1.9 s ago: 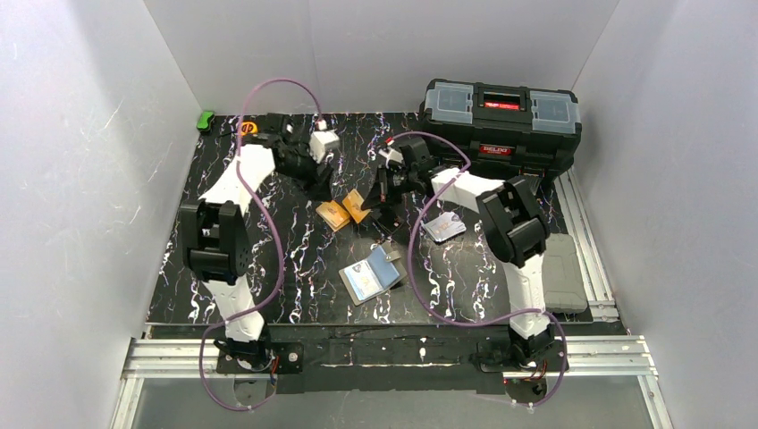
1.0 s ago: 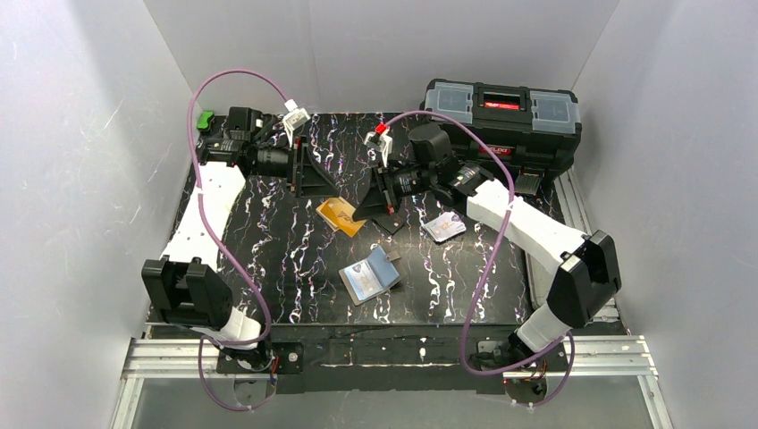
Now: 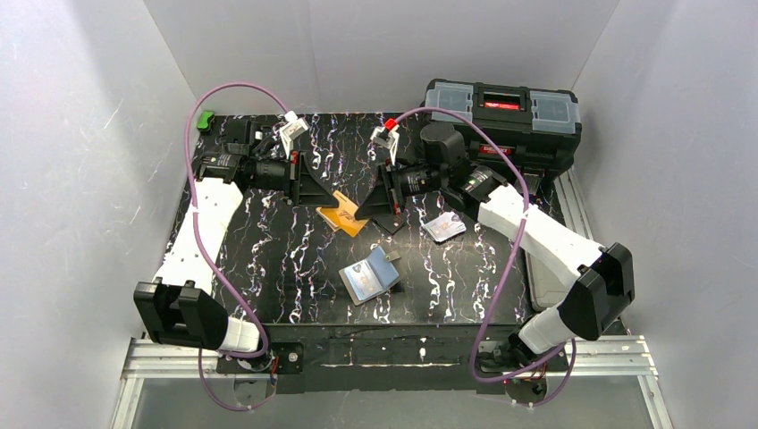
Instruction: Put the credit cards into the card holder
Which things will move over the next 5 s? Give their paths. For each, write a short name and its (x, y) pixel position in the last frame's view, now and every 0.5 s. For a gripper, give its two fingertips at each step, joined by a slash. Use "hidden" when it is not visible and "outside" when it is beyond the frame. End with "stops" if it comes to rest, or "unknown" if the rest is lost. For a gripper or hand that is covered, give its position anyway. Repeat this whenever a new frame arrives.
orange credit card: (347, 213) (352, 218) (354, 219) (364, 243) (378, 277) (390, 267) (397, 259) stops
blue and grey card holder: (372, 275) (372, 275) (372, 275) (372, 275) (372, 275) (378, 274) (384, 272) (381, 273) (382, 273) stops
robot's left gripper: (340, 203)/(340, 203) (342, 207)/(342, 207) (343, 207)/(343, 208) (332, 251)/(335, 265) (332, 268)/(331, 283) (345, 266)/(341, 281) (360, 269)/(356, 282) (345, 241)/(352, 249) (348, 272)/(358, 271) (357, 272)/(360, 271) (358, 269)/(364, 268)
robot's right gripper: (355, 215)/(355, 214) (350, 211)/(351, 208) (347, 217)/(347, 217) (366, 249)/(366, 249) (380, 277)/(380, 277) (387, 257)/(387, 257) (394, 259)/(394, 259) stops

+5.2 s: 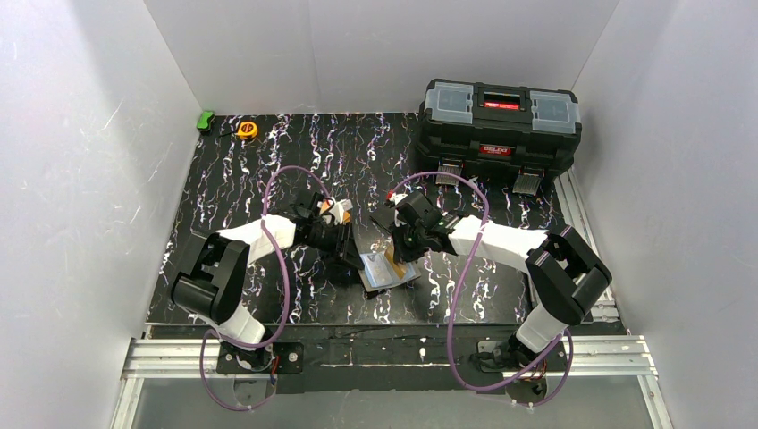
orange credit card: (396, 262) (394, 263) (394, 263) (396, 261) (394, 258) (375, 264) (376, 270) (379, 271) stops
robot's right gripper: (395, 260)/(395, 260) (394, 261)/(394, 261) (394, 261)/(394, 261) (395, 261)/(395, 261) (389, 248)/(389, 248) (372, 266)/(372, 266) (375, 271)/(375, 271) (375, 273)/(375, 273) (380, 270)/(380, 270) (384, 268)/(384, 268) (378, 272)/(378, 272)

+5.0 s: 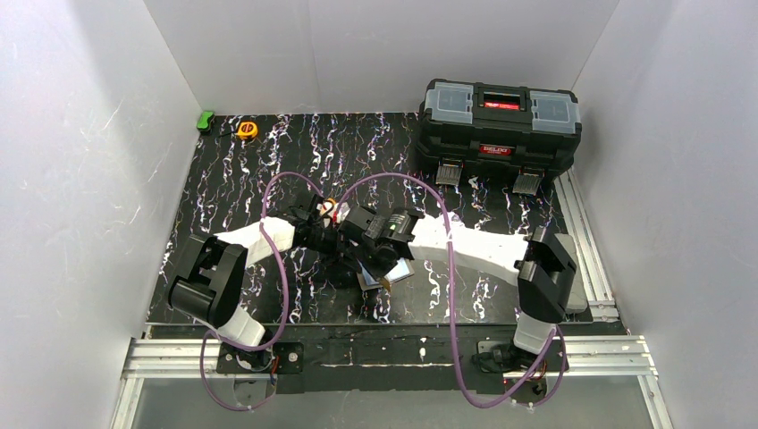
robot's left gripper: (362, 271)/(362, 271) (361, 271)/(361, 271) (361, 271)/(361, 271) (361, 271)/(361, 271) (361, 270)/(361, 270) (360, 271)/(360, 271) (359, 273)/(359, 273) (357, 277)/(357, 277) (354, 281)/(354, 281) stops
robot's right gripper: (376, 276)/(376, 276) (371, 277)/(371, 277) (373, 275)/(373, 275) (375, 275)/(375, 275) (374, 279)/(374, 279) (379, 275)/(379, 275) (389, 273)/(389, 273) (400, 266)/(400, 266) (390, 271)/(390, 271) stops

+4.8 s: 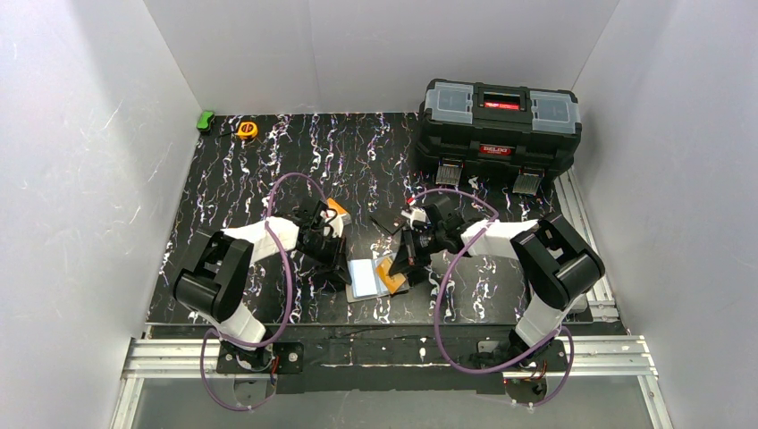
robot's right gripper: (389, 272)/(389, 272) (393, 270)/(393, 270) (388, 271)/(388, 271) (386, 270)/(386, 270) (383, 268)/(384, 268) (380, 272)/(387, 273) (373, 276)/(387, 275) (375, 276)/(388, 274) (390, 272)/(394, 273) stops

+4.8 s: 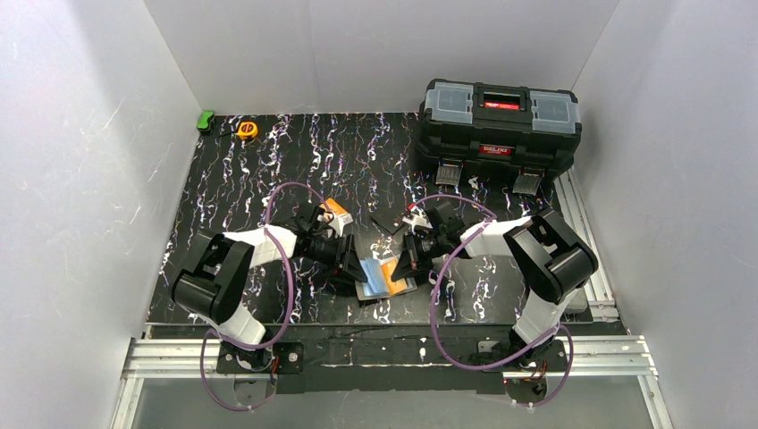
orange credit card: (396, 276) (396, 274) (394, 277) (398, 267) (406, 238) (411, 221) (414, 215) (417, 210) (416, 205) (412, 204) (410, 206)
blue and grey card holder: (385, 277) (385, 278) (384, 279) (386, 270) (395, 231) (398, 212) stops
robot's left gripper: (359, 284)/(367, 281) (355, 282)/(362, 279) (361, 286)/(368, 283) (368, 277)/(368, 277) (384, 218)/(384, 218) (371, 222)/(370, 223) (371, 225)/(370, 226) (373, 221)/(373, 222) (374, 219)/(374, 220) (375, 218)/(375, 219) (375, 212)/(375, 213)
robot's right gripper: (392, 278)/(392, 278) (393, 274)/(393, 274) (391, 280)/(391, 280) (395, 272)/(395, 272) (404, 228)/(404, 228) (414, 211)/(414, 211) (416, 210)/(416, 210) (416, 209)/(416, 209) (412, 204)/(412, 204) (407, 204)/(407, 204) (405, 208)/(405, 208)

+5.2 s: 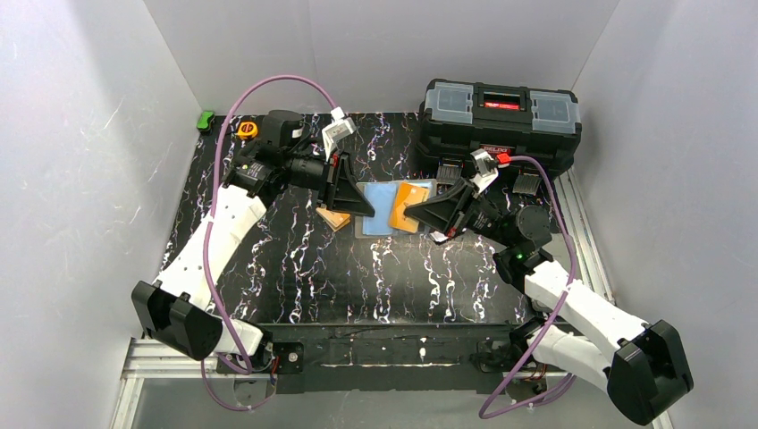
orange credit card: (409, 207) (407, 211) (403, 213) (403, 212) (400, 209) (395, 214) (389, 234) (385, 263) (382, 267) stops
blue and grey card holder: (396, 209) (394, 206) (392, 206) (393, 208) (394, 207) (392, 214) (387, 235) (382, 266) stops
robot's left gripper: (375, 212)/(375, 212) (376, 208)/(376, 209) (376, 207)/(375, 208) (375, 211)/(374, 211) (376, 208)/(376, 208) (375, 212)/(375, 213) (370, 249)/(370, 249) (368, 270)/(368, 270) (364, 272)/(365, 273) (363, 273)/(365, 274) (365, 273)/(371, 275)
robot's right gripper: (405, 208)/(405, 208) (404, 212)/(404, 212) (399, 214)/(399, 214) (401, 211)/(401, 211) (398, 208)/(398, 208) (391, 212)/(391, 212) (378, 246)/(383, 243) (377, 281)/(390, 279) (382, 279)/(400, 275) (378, 276)/(395, 273) (371, 277)/(387, 273)

